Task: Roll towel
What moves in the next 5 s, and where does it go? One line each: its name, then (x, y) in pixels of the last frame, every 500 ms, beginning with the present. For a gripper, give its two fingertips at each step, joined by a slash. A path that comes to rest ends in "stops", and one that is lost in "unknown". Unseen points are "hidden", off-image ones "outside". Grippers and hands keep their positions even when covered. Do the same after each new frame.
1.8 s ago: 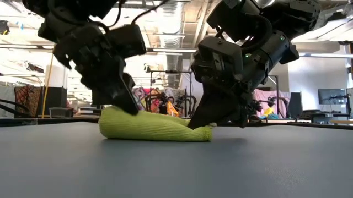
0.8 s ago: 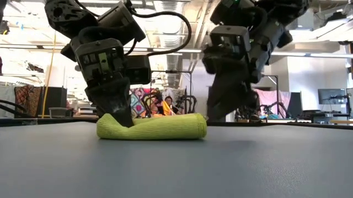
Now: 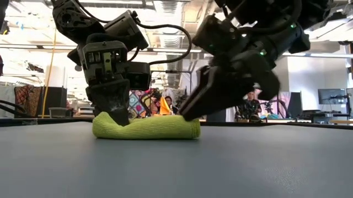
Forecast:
left gripper: (124, 127)/(129, 125) (122, 126)/(126, 124) (124, 104)/(128, 102) (115, 94)/(125, 96) (107, 119)/(121, 115) (105, 135)/(117, 127) (109, 127)/(112, 127) (112, 122)/(107, 126) (112, 123)/(103, 124) stops
right gripper: (180, 114)/(186, 120) (181, 128)/(185, 132) (180, 127)/(184, 131) (179, 127)/(183, 130) (179, 127)/(183, 129) (179, 126)/(183, 129) (178, 123)/(185, 127) (179, 120)/(187, 127) (180, 117)/(189, 130) (171, 112)/(177, 121) (162, 106)/(166, 113)

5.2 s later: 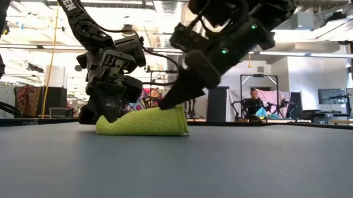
green towel: (143, 123) (143, 123) (146, 124) (149, 124) (152, 123) (156, 122) (158, 123) (159, 125) (124, 108) (89, 91) (54, 75)
left gripper: (112, 123)/(104, 124) (113, 122)/(105, 124) (119, 117)/(111, 124) (125, 113)/(124, 117) (131, 109)/(137, 110) (138, 105)/(150, 103) (156, 125)/(165, 118) (158, 134)/(165, 125) (127, 116)/(129, 109) (97, 98)/(92, 92) (66, 79)/(56, 76)
right gripper: (158, 104)/(162, 109) (160, 107)/(163, 111) (172, 119)/(175, 122) (174, 120)/(178, 123) (176, 121)/(180, 124) (179, 122)/(183, 124) (180, 122)/(185, 124) (181, 122)/(186, 124) (195, 90)/(199, 94) (209, 59)/(213, 63) (223, 28)/(226, 33)

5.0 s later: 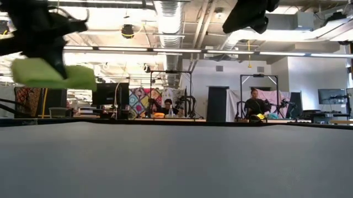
green towel: (54, 75) (27, 117) (29, 115) (36, 121) (36, 121) (36, 121) (36, 121) (32, 119) (18, 107) (25, 112) (37, 115)
left gripper: (66, 79)/(56, 76) (37, 124)/(26, 120) (47, 117)/(23, 114) (54, 96)/(40, 98) (57, 105)/(46, 105) (61, 112)/(51, 111) (69, 116)/(54, 117) (63, 125)/(56, 122) (44, 109)/(39, 107) (54, 117)/(48, 114) (69, 121)/(62, 119)
right gripper: (223, 28)/(226, 33) (214, 26)/(216, 31) (213, 25)/(215, 30) (208, 19)/(211, 25) (208, 17)/(210, 23) (208, 16)/(210, 21) (209, 18)/(211, 23) (210, 20)/(213, 25) (212, 21)/(214, 26) (209, 11)/(211, 17) (196, 11)/(197, 17)

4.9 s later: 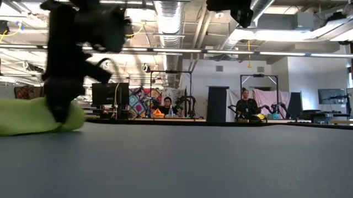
green towel: (30, 117) (66, 110) (97, 105) (92, 109) (96, 106) (99, 104) (108, 97) (108, 96) (98, 95) (50, 95) (20, 103)
left gripper: (62, 123)/(56, 120) (95, 113)/(86, 112) (122, 103)/(112, 105) (120, 109)/(110, 109) (124, 106)/(114, 107) (127, 104)/(118, 105) (135, 97)/(126, 99) (136, 95)/(127, 97) (126, 96)/(117, 97) (78, 96)/(69, 95) (48, 105)/(41, 103)
right gripper: (206, 3)/(208, 9) (153, 41)/(155, 46) (100, 76)/(103, 80) (89, 104)/(93, 109) (92, 113)/(97, 119) (89, 94)/(92, 100) (92, 96)/(94, 102) (99, 105)/(102, 111) (125, 93)/(130, 99) (197, 71)/(200, 76) (216, 59)/(218, 64)

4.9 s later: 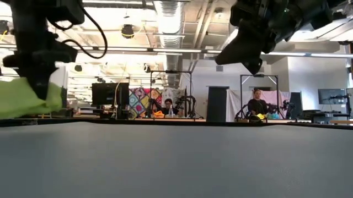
green towel: (17, 99) (33, 117) (57, 118) (69, 118) (66, 120) (59, 120) stops
left gripper: (44, 101)/(36, 98) (66, 125)/(59, 122) (85, 129)/(80, 125) (99, 121)/(90, 118) (99, 119)/(89, 115) (86, 127)/(78, 123) (83, 125)/(72, 122) (82, 120)/(66, 119) (82, 115)/(63, 116) (106, 89)/(93, 90) (148, 24)/(145, 37)
right gripper: (215, 59)/(218, 64) (218, 58)/(221, 63) (223, 56)/(225, 60) (227, 50)/(230, 55) (225, 48)/(228, 52) (224, 46)/(227, 51) (223, 46)/(226, 51) (222, 46)/(225, 51) (221, 45)/(224, 50) (222, 33)/(224, 36) (227, 0)/(231, 0)

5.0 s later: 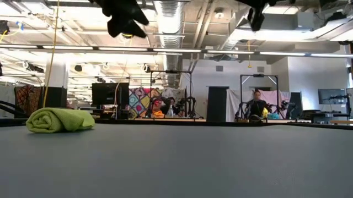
left gripper: (148, 24)/(145, 37) (115, 30)/(116, 47) (93, 42)/(96, 60) (92, 44)/(95, 62) (90, 46)/(94, 64) (89, 47)/(93, 65) (88, 48)/(94, 64) stops
right gripper: (227, 0)/(231, 0) (243, 10)/(245, 13) (260, 45)/(262, 48) (262, 48)/(263, 52) (263, 51)/(265, 55) (264, 55)/(265, 58) (264, 59)/(266, 62) (265, 63)/(266, 67) stops

